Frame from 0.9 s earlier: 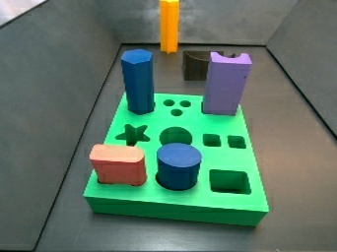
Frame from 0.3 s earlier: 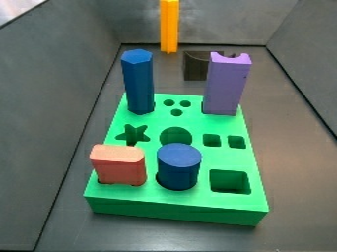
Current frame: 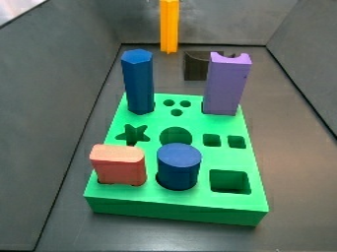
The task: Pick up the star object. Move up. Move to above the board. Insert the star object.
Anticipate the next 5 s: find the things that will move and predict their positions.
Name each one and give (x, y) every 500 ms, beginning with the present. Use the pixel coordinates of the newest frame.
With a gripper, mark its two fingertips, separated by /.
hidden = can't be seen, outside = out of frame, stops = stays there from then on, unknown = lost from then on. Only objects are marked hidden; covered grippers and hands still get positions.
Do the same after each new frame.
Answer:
orange star peg: (169, 25) (169, 25) (169, 25) (169, 23) (170, 19) (170, 6) (171, 0) hidden (165, 0) (164, 0) (160, 0)
gripper: (180, 1)/(151, 2) (183, 11)/(156, 12) (175, 14)/(163, 15) (176, 11)/(163, 12) (176, 4)/(164, 5) outside outside outside outside outside outside

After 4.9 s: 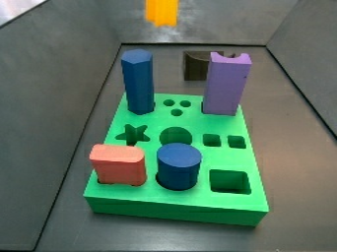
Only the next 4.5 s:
orange star peg: (161, 0) (156, 0) (149, 23) (142, 45) (139, 63) (132, 84) (125, 91) (119, 98) (119, 106) (120, 109)
green shape board: (177, 155) (177, 155) (177, 155) (177, 155) (177, 155) (177, 155) (175, 156) (173, 157) stops
gripper: outside outside outside (157, 9)/(124, 5) (147, 46)/(122, 39) (140, 72)/(121, 62) (132, 79)/(118, 68) (125, 90)/(114, 78) (124, 101)/(114, 87) (127, 115)/(117, 101)

